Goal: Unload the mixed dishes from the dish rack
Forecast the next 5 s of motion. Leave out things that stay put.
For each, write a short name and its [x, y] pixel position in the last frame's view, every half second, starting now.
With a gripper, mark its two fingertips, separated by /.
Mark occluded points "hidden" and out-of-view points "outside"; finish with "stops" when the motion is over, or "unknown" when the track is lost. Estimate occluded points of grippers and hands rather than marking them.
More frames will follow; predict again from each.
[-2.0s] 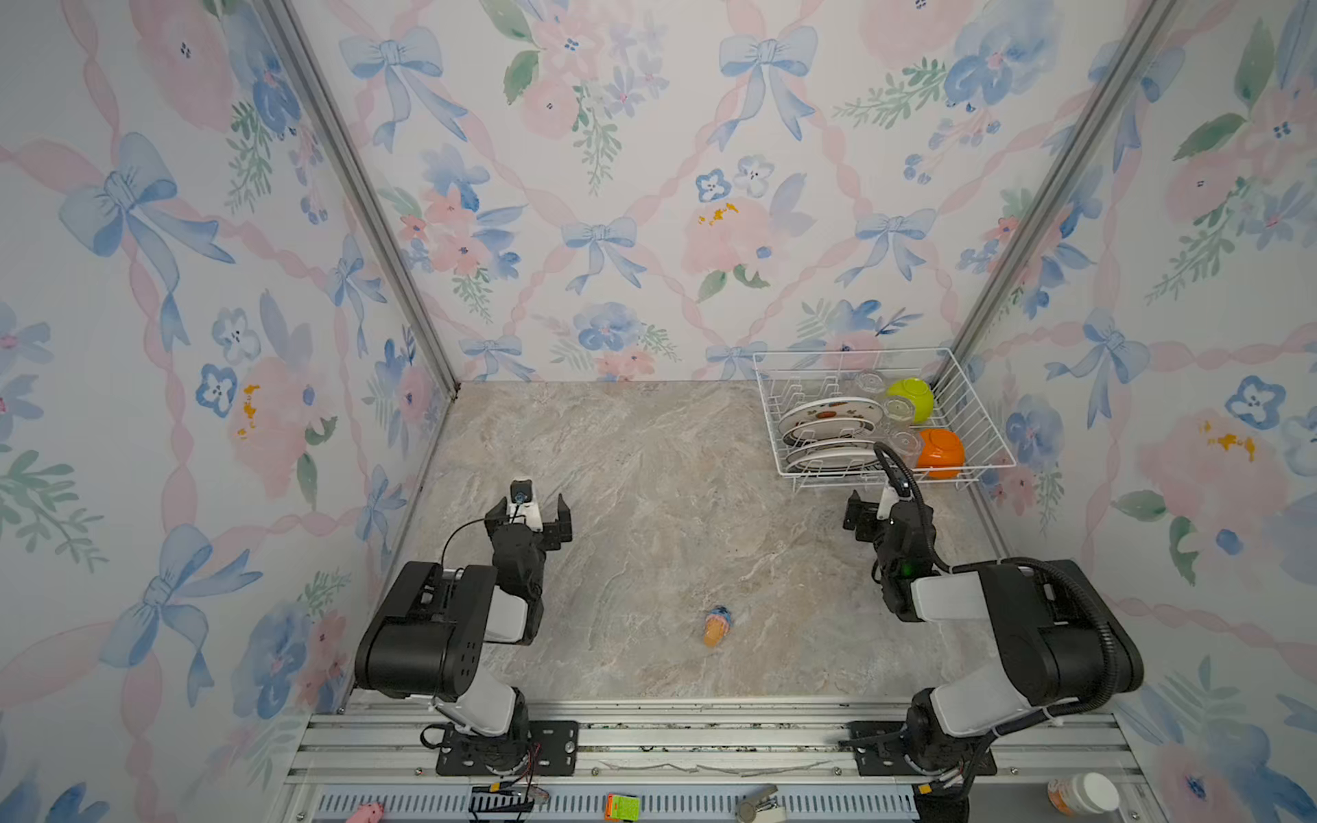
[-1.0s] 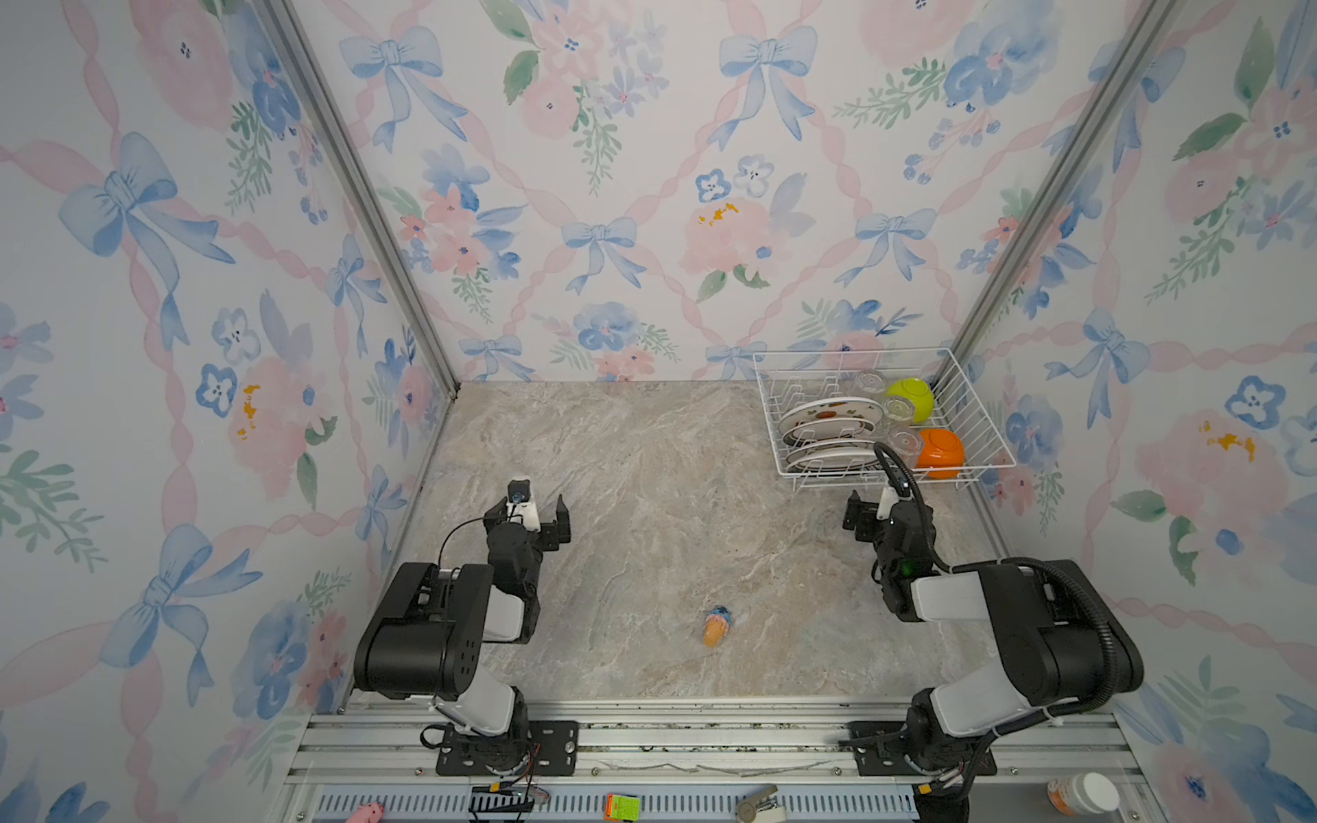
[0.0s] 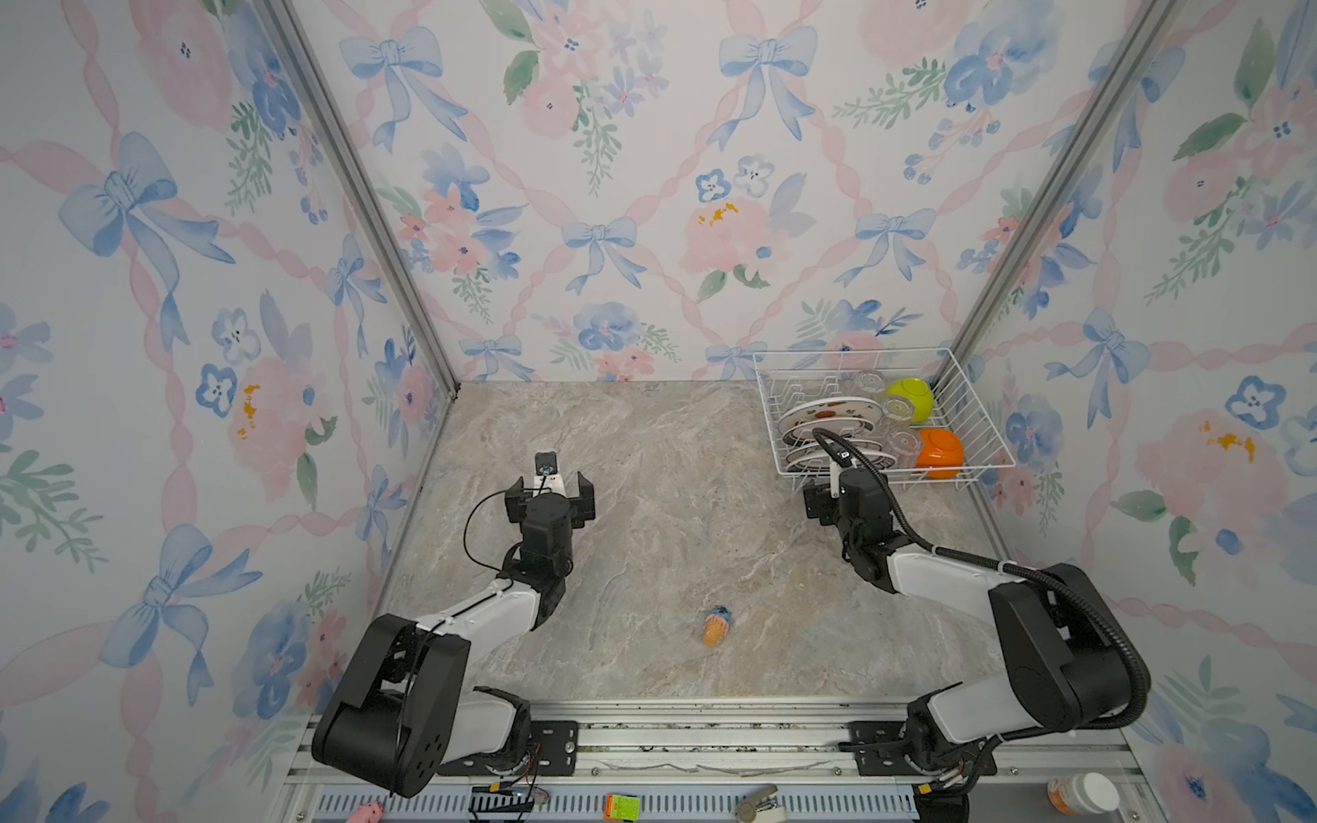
white wire dish rack: [875, 420] [875, 420] [875, 420] [875, 420] [875, 420] [872, 420] [859, 423] [797, 444] [751, 461] stops
plate with green and red rim: [836, 459] [836, 459] [836, 459] [836, 459] [836, 459] [833, 460] [818, 464] [761, 491] [720, 512] stops
plate with brown pattern: [829, 416] [829, 416] [829, 416] [829, 416] [829, 416] [827, 416] [813, 421] [751, 445] [704, 465] stops
orange bowl: [936, 453] [936, 453] [936, 453] [936, 453] [936, 453] [933, 454] [919, 458] [861, 470] [821, 477] stops
lime green bowl: [910, 399] [910, 399] [910, 399] [910, 399] [910, 399] [907, 400] [892, 404] [831, 416] [788, 424] stops
robot's left gripper: [524, 479]/[578, 476] [564, 478]/[618, 480] [566, 499]/[619, 494] [563, 509]/[616, 502] [560, 514]/[613, 507] [557, 514]/[610, 506] [555, 516]/[608, 507] [522, 527]/[574, 505] [517, 535]/[569, 510] [518, 534]/[569, 510] [532, 534]/[583, 514]
robot's right gripper: [815, 482]/[866, 475] [788, 464]/[839, 451] [759, 453]/[809, 445] [748, 452]/[786, 447] [752, 458]/[779, 454] [755, 463]/[771, 461] [749, 467]/[754, 466] [680, 508]/[683, 507] [620, 513]/[647, 510] [700, 429]/[734, 432] [844, 439]/[886, 450]

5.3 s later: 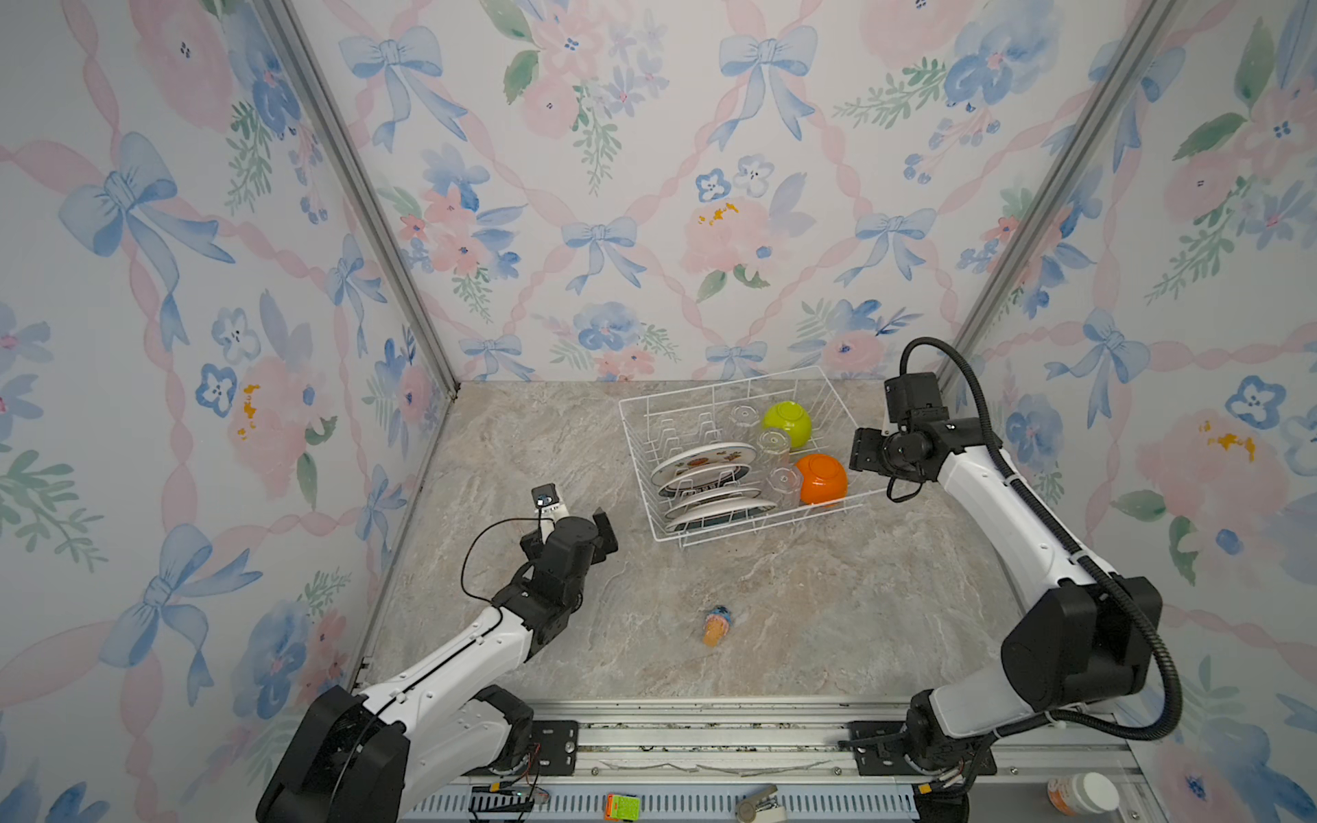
white wire dish rack: [751, 461] [751, 461] [750, 460] [743, 459] [726, 462] [724, 469] [726, 476] [730, 483] stops
plate with green and red rim: [720, 512] [720, 512] [719, 512] [710, 510] [679, 508] [672, 514] [671, 522] [676, 531] [683, 539] stops
white plate with black outline pattern: [714, 498] [714, 498] [713, 497] [705, 496] [678, 496] [672, 502] [671, 509] [675, 518] stops
plate with brown pattern: [704, 465] [704, 465] [703, 464] [698, 463] [679, 461] [675, 466] [675, 473] [678, 480] stops
orange bowl: [821, 477] [821, 477] [820, 479] [815, 484] [794, 499] [792, 510] [794, 521] [799, 526] [807, 529] hidden hidden
lime green bowl: [788, 424] [788, 424] [787, 425] [785, 428] [781, 438] [783, 448] [787, 457] stops
robot's left gripper: [549, 527]/[600, 512] [571, 513]/[621, 502] [569, 515]/[620, 504] [569, 511]/[620, 500] [569, 511]/[621, 501] [565, 505]/[617, 494] [559, 505]/[611, 493] [556, 503]/[607, 489] [555, 502]/[607, 489] [563, 507]/[614, 495] [583, 501]/[633, 494]
robot's right gripper: [856, 455]/[896, 463] [857, 466]/[890, 468] [856, 462]/[880, 464] [863, 462]/[872, 463] [845, 484]/[852, 485] [833, 501]/[839, 501] [838, 506]/[844, 506] [859, 522]/[866, 521] [843, 510]/[867, 507] [786, 508]/[820, 494] [715, 550]/[739, 527]

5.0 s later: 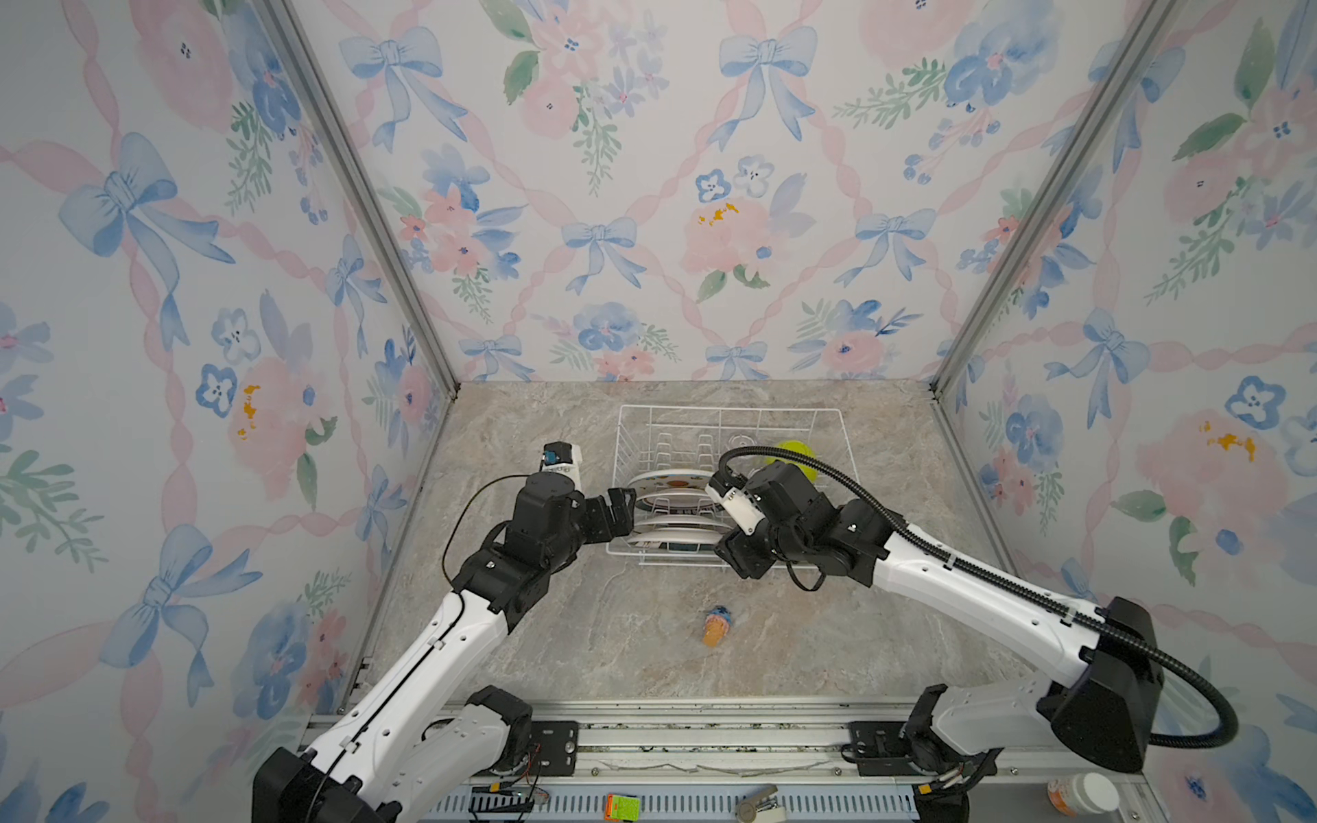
plate with green and red rim: [683, 539] [683, 537] [683, 535] [683, 533] [683, 528] [682, 515] [691, 494] [705, 464] [720, 433] [723, 403] [709, 380]
robot's left gripper: [583, 501]/[633, 494] [583, 512]/[632, 509] [578, 514]/[629, 510] [578, 515]/[629, 511] [577, 516]/[628, 512] [574, 517]/[626, 511] [575, 507]/[628, 501] [585, 509]/[637, 503] [600, 489]/[651, 484] [623, 450]/[671, 445] [652, 423]/[693, 423]
robot's right gripper: [715, 550]/[739, 527] [704, 548]/[716, 533] [707, 547]/[717, 532] [717, 531]/[722, 524] [726, 527]/[730, 522] [733, 512]/[735, 509] [743, 503]/[745, 501] [754, 483]/[757, 481] [764, 461]/[767, 460] [755, 442]/[757, 443] [729, 428]/[730, 429]

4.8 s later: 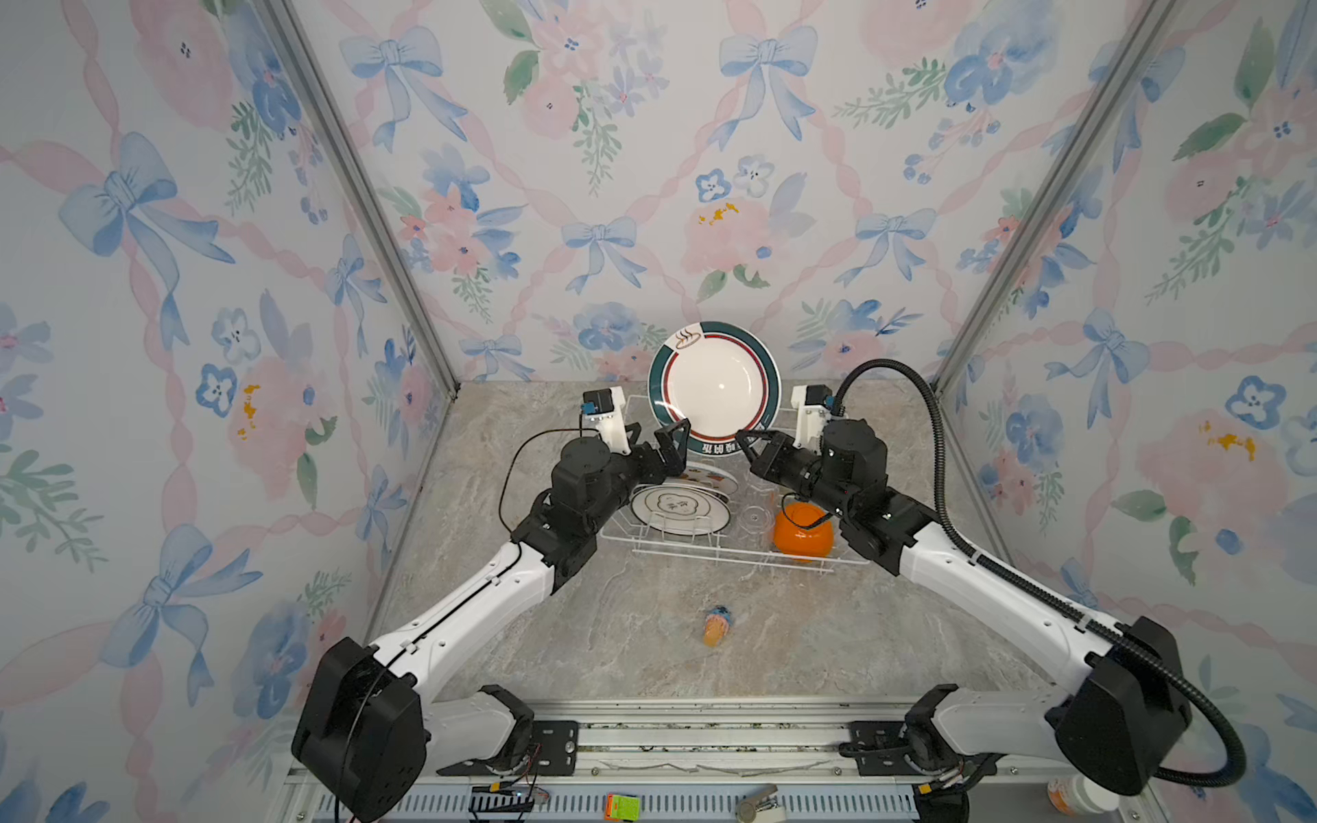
plate with green and red rim: [714, 387] [702, 370] [693, 370] [682, 370] [670, 370] [634, 370] [523, 382] [505, 449] [523, 484] [530, 493] [532, 499]
robot's left gripper: [642, 426]/[688, 424] [659, 420]/[685, 420] [660, 415]/[682, 414] [667, 400]/[671, 400] [666, 402]/[668, 401] [618, 401]/[620, 400] [504, 425]/[506, 423] [488, 486]/[490, 484] [507, 513]/[509, 511] [517, 527]/[518, 525] [511, 531]/[520, 520]
robot's right gripper: [739, 434]/[741, 435] [717, 422]/[718, 423] [710, 421]/[711, 422] [706, 412]/[707, 414] [698, 425]/[705, 429] [688, 435]/[709, 444] [708, 454]/[743, 452] [719, 477]/[756, 472] [716, 502]/[753, 492] [707, 527]/[741, 514] [702, 530]/[737, 516]

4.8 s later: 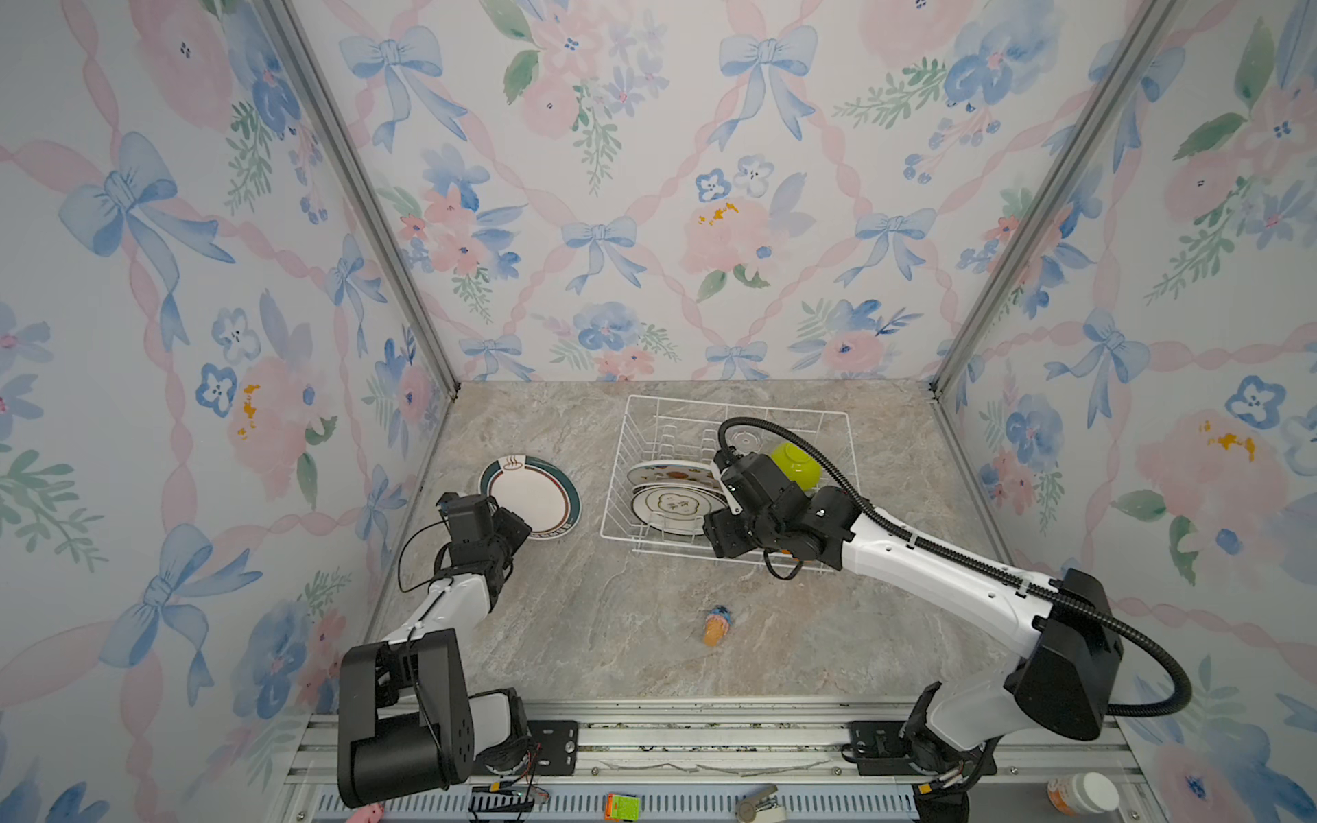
white plate with black outline pattern: [681, 508] [681, 508] [681, 508] [678, 507] [676, 506] [676, 506] [678, 502] [681, 482] [684, 463] [691, 452] [697, 446]
robot's left gripper: [513, 526]/[517, 520] [506, 542]/[528, 514] [503, 546]/[535, 509] [524, 535]/[559, 502] [532, 529]/[569, 499] [539, 520]/[577, 492] [543, 519]/[582, 492] [546, 520]/[586, 493] [552, 518]/[593, 494] [559, 515]/[600, 492] [571, 512]/[612, 491]
robot's right gripper: [704, 531]/[738, 517] [703, 529]/[737, 513] [695, 521]/[730, 499] [688, 519]/[715, 496] [690, 519]/[716, 495] [681, 521]/[700, 501] [689, 514]/[698, 502] [703, 505]/[706, 500] [716, 473]/[719, 470] stops

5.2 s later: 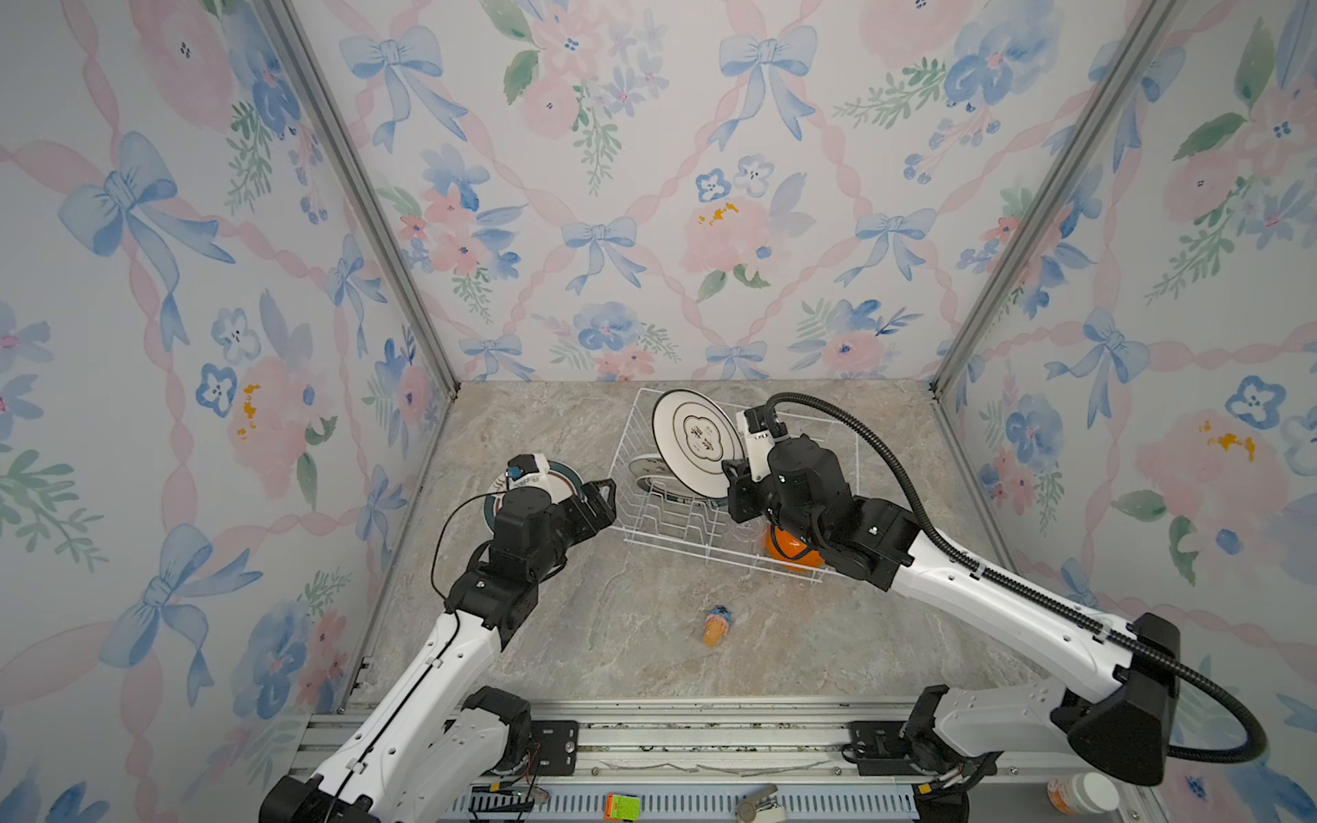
white plate with black outline pattern: [698, 442] [709, 410] [715, 382] [694, 381] [675, 383] [678, 384] [680, 386] [627, 402] [537, 428] [537, 462] [537, 496]
robot's left gripper: [571, 505]/[612, 484] [589, 468]/[630, 450] [611, 425]/[651, 409] [627, 409]/[663, 398] [636, 408]/[655, 402] [653, 404]/[658, 402] [658, 403]/[659, 402] [616, 410]/[618, 410] [522, 454]/[524, 452] [518, 498]/[520, 497] [522, 518]/[523, 517]
robot's right gripper: [724, 464]/[728, 462] [733, 443]/[737, 443] [728, 413]/[730, 414] [708, 411]/[710, 412] [690, 414]/[692, 416] [691, 408]/[693, 409] [684, 412]/[697, 420] [693, 416]/[728, 420] [741, 420]/[784, 419] [743, 440]/[788, 438] [725, 456]/[769, 454]

